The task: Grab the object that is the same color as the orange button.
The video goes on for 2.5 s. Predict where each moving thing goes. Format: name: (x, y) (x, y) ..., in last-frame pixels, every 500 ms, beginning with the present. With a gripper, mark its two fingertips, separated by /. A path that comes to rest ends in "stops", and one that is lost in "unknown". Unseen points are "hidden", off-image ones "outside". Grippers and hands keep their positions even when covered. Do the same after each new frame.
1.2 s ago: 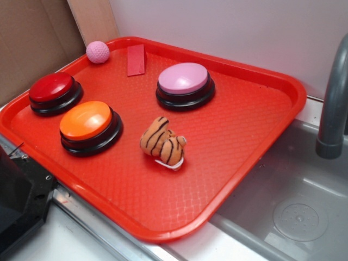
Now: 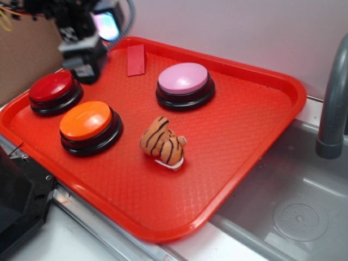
orange striped plush tiger: (163, 143) (163, 143) (164, 140) (167, 134) (154, 92) (117, 28)
robot's right gripper: (112, 51)/(100, 81) (162, 89)/(147, 124) (175, 133)/(159, 166) (178, 142)/(166, 169) (164, 114)/(159, 135) (129, 39)/(141, 51)

